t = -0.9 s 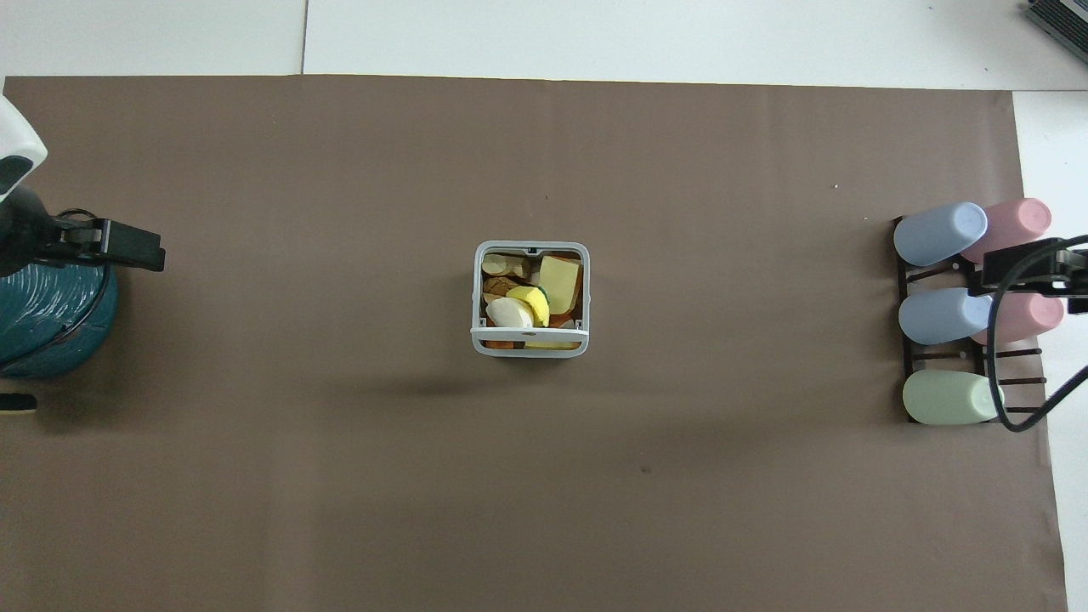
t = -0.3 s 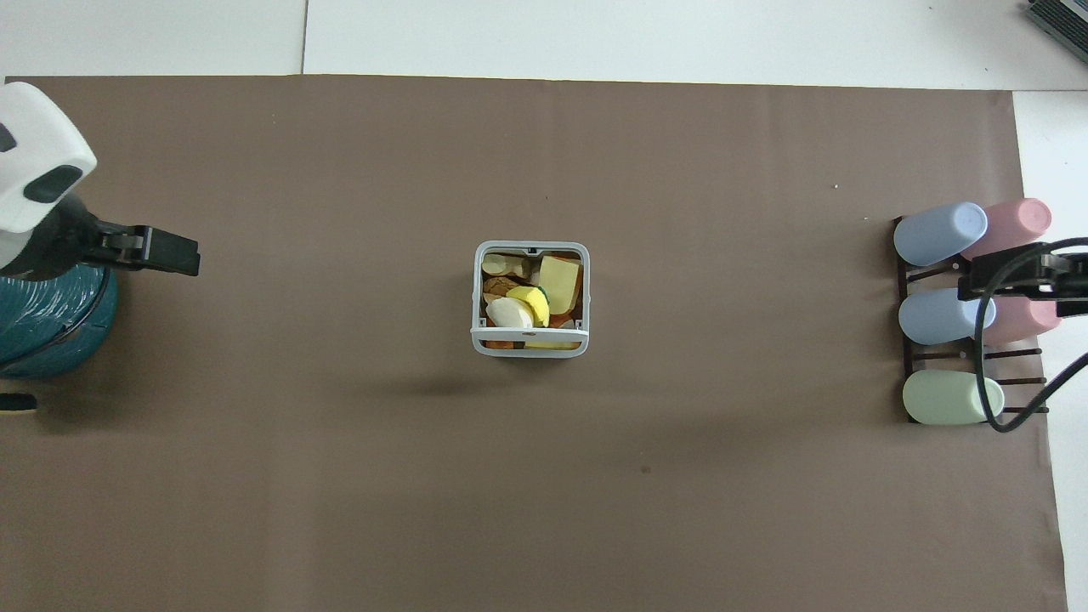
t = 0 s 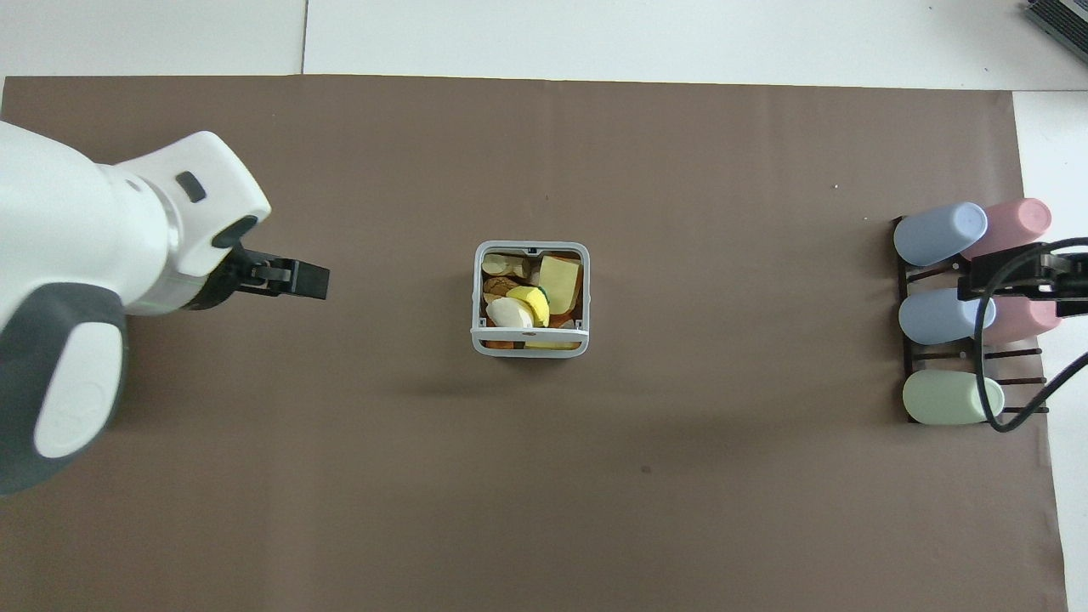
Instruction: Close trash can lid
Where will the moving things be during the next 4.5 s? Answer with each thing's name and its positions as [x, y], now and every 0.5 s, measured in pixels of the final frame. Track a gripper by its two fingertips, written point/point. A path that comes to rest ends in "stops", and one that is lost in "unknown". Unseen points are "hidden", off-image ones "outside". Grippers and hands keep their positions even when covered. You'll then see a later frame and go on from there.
white trash can lid: [530, 335] [530, 335] [530, 334] [530, 309] [530, 299] stops
robot's left gripper: [309, 280]/[222, 268] [468, 348]/[393, 339] [526, 349]/[510, 349] [524, 283]/[523, 283] [539, 270]/[538, 270] [534, 273]/[533, 273] [447, 295]/[433, 296] [342, 279]/[265, 275] [219, 266]/[135, 262] [116, 253]/[22, 250]

